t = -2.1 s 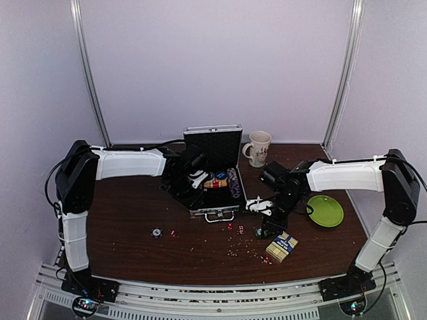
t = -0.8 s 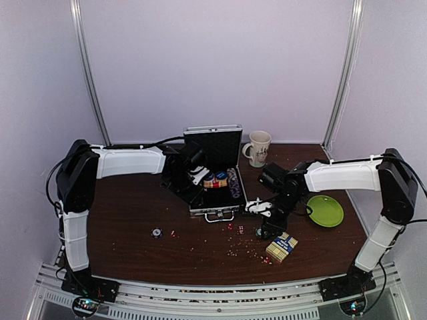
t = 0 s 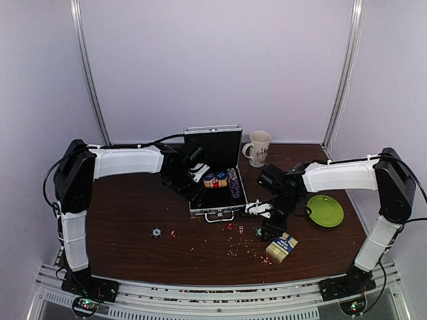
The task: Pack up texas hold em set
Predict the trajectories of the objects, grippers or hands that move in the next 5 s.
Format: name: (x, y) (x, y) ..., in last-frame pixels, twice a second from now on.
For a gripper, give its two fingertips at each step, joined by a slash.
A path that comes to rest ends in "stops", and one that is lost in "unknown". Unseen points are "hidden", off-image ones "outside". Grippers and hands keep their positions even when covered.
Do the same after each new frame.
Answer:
left gripper: (196, 205)/(200, 201) (197, 205)/(202, 202) (197, 206)/(202, 203) (196, 205)/(201, 203) (194, 203)/(200, 199) (194, 205)/(199, 202) (195, 206)/(200, 203) (195, 206)/(200, 202) (189, 206)/(195, 201) (183, 206)/(188, 200) (181, 211)/(186, 206)

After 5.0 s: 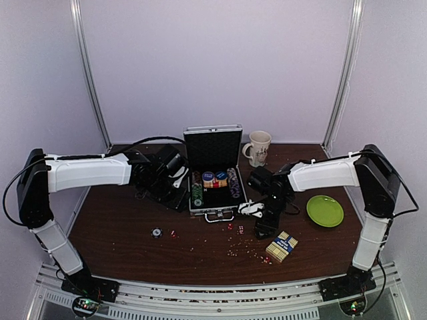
green poker chip: hidden hidden hidden hidden hidden (254, 203) (254, 204) hidden (252, 195) (242, 197) (228, 200)
left gripper: (181, 211)/(186, 206) (184, 210)/(189, 204) (192, 206)/(196, 201) (207, 203)/(211, 197) (225, 201)/(229, 195) (243, 199)/(246, 193) (251, 199)/(255, 193) (254, 200)/(257, 194) (252, 197)/(255, 192) (241, 196)/(245, 192) (227, 198)/(231, 195)
right gripper: (258, 239)/(256, 231) (258, 238)/(256, 231) (259, 238)/(257, 232) (259, 232)/(257, 227) (257, 223)/(256, 217) (255, 214)/(255, 208) (255, 211)/(255, 205) (254, 206)/(255, 200) (254, 203)/(255, 197) (261, 204)/(267, 197) (267, 207)/(276, 202)

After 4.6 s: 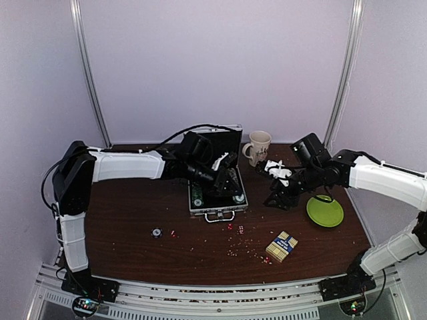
green poker chip: (239, 198) (224, 200) (210, 202) (198, 204) hidden hidden (198, 203) (197, 203) stops
left gripper: (238, 196)/(242, 193) (223, 198)/(227, 196) (208, 201)/(213, 198) (196, 203)/(202, 201) (196, 204)/(202, 201) (197, 205)/(202, 202) (196, 205)/(201, 202) (195, 204)/(200, 201) (193, 204)/(199, 201) (192, 204)/(197, 201) (185, 208)/(191, 205)
right gripper: (264, 205)/(272, 197) (268, 208)/(277, 203) (272, 211)/(283, 210) (275, 214)/(287, 215) (275, 215)/(287, 216) (275, 216)/(287, 217) (274, 217)/(286, 218) stops

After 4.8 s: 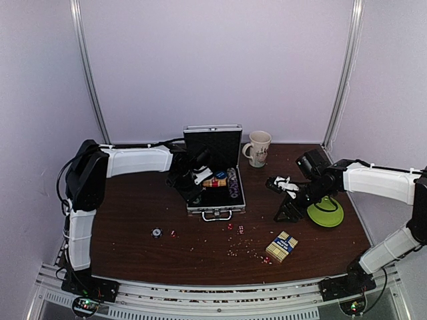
left gripper: (191, 203)/(196, 199) (175, 216)/(182, 213) (160, 229)/(169, 227) (154, 235)/(162, 234) (154, 236)/(161, 235) (154, 236)/(160, 235) (178, 222)/(184, 218) (213, 212)/(219, 206) (218, 211)/(224, 205) (223, 213)/(229, 206) (224, 214)/(231, 207)
right gripper: (274, 220)/(286, 221) (274, 221)/(286, 222) (274, 222)/(286, 222) (274, 222)/(286, 223) (274, 222)/(286, 223) (273, 220)/(285, 221) (255, 202)/(258, 199) (223, 210)/(222, 204) (222, 207)/(221, 201) stops

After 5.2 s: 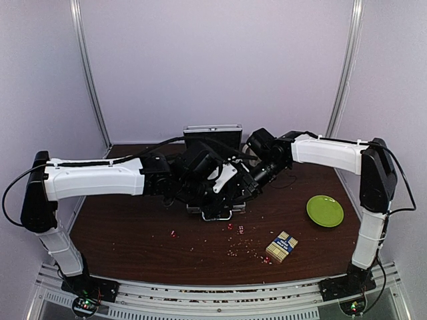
purple poker chip: hidden (231, 195) (247, 188) hidden hidden hidden hidden (235, 199) stops
left gripper: (224, 214)/(231, 207) (208, 225)/(219, 216) (180, 232)/(192, 220) (176, 233)/(189, 220) stops
right gripper: (223, 205)/(222, 201) (232, 196)/(230, 192) (248, 191)/(246, 187) (242, 195)/(239, 190) (235, 198)/(233, 194) (234, 199)/(233, 194) (235, 198)/(233, 194) (236, 198)/(234, 193) (238, 200)/(235, 195) stops

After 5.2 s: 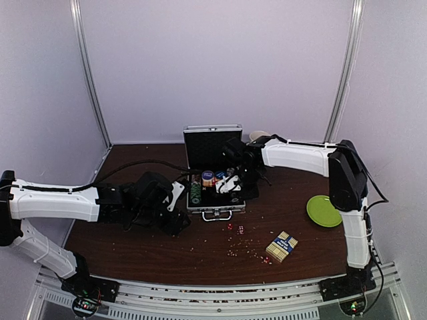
left gripper: (177, 235)/(189, 222) (177, 235)/(189, 222) (177, 235)/(189, 222) (177, 235)/(189, 222) (177, 235)/(189, 222) (177, 235)/(190, 222) (178, 236)/(190, 223) (177, 235)/(190, 223) (171, 231)/(183, 221) (167, 228)/(177, 220) (170, 235)/(177, 232)
right gripper: (241, 201)/(238, 195) (241, 198)/(238, 193) (237, 197)/(234, 192) (236, 186)/(234, 181) (237, 195)/(234, 192) (236, 202)/(234, 198) (237, 203)/(234, 199) (237, 198)/(235, 195) (246, 201)/(244, 197) (256, 204)/(254, 200) (269, 212)/(268, 208)

